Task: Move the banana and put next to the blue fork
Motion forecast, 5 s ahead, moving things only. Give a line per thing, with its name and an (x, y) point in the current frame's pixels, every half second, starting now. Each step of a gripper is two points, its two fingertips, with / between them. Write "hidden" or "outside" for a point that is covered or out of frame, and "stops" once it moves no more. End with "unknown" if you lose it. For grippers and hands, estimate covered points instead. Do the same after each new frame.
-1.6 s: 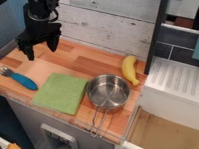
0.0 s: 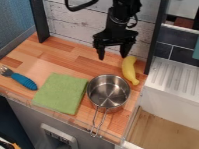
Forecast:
yellow banana: (129, 70) (128, 70) (124, 70) (120, 69) (119, 67) (100, 58) (76, 44) (48, 46) (26, 59) (23, 64) (24, 67)
black robot gripper: (101, 59)/(124, 58) (109, 67)/(130, 66) (111, 72)/(132, 72) (112, 74)/(128, 74) (113, 74)/(125, 73) (93, 65)/(106, 63) (70, 51)/(82, 46) (42, 53)/(54, 48) (21, 67)/(32, 61) (17, 72)/(29, 66) (18, 76)/(33, 68)

